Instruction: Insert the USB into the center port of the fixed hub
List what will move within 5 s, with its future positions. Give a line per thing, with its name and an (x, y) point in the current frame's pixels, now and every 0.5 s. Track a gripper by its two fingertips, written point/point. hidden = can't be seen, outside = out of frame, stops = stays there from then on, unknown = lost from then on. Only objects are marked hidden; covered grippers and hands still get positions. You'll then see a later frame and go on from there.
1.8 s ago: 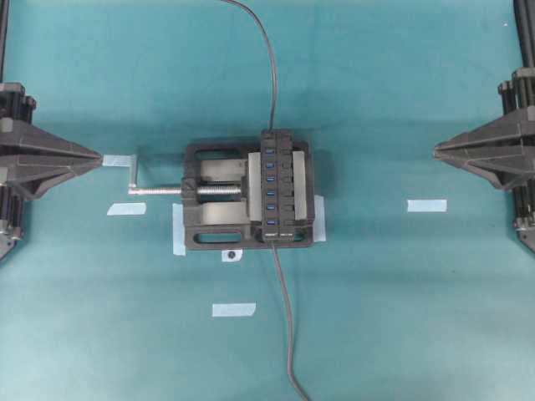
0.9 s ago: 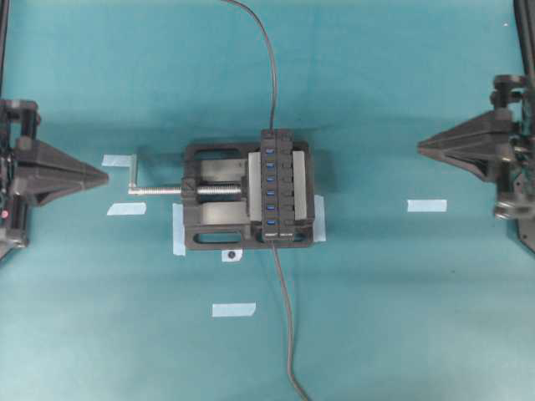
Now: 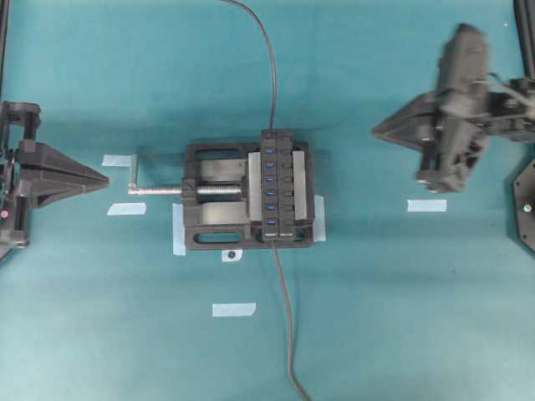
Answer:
robot's right gripper: (372, 130)/(372, 130) (335, 130)/(335, 130) (304, 126)/(304, 126) (294, 131)/(294, 131) (290, 127)/(290, 126) (280, 149)/(284, 106) (271, 150)/(276, 104) (264, 151)/(269, 106) (265, 143)/(268, 115) (266, 133)/(267, 128) (264, 132)/(265, 127)

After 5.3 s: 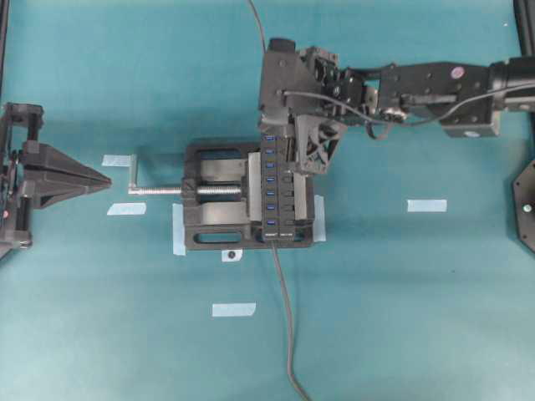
black USB plug with cable: (265, 124) (265, 126) (266, 137) (266, 145) (266, 150) hidden hidden hidden hidden hidden hidden
robot's right gripper: (260, 122)/(261, 117) (260, 124)/(261, 118) (263, 135)/(263, 129) (261, 144)/(262, 139) (266, 155)/(267, 150) (265, 163)/(266, 159) (264, 170)/(265, 166) (266, 174)/(267, 169) (266, 174)/(266, 170) (272, 173)/(273, 168) (272, 172)/(272, 168)

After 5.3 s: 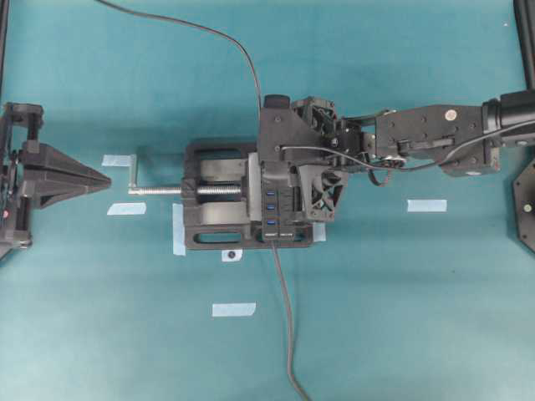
robot's right gripper: (267, 172)/(267, 168) (268, 173)/(268, 169) (267, 171)/(267, 166) (274, 172)/(274, 168) (274, 173)/(274, 168) (277, 174)/(277, 170) (275, 175)/(275, 171) (273, 174)/(273, 169) (269, 186)/(271, 152) (269, 195)/(270, 149) (269, 193)/(270, 148)

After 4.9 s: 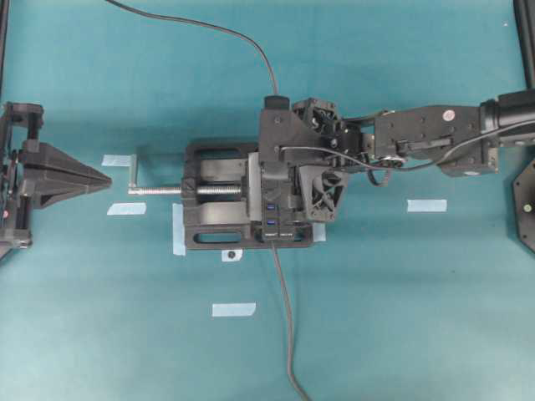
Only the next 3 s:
robot's right gripper: (268, 194)/(270, 149) (279, 193)/(281, 147) stops

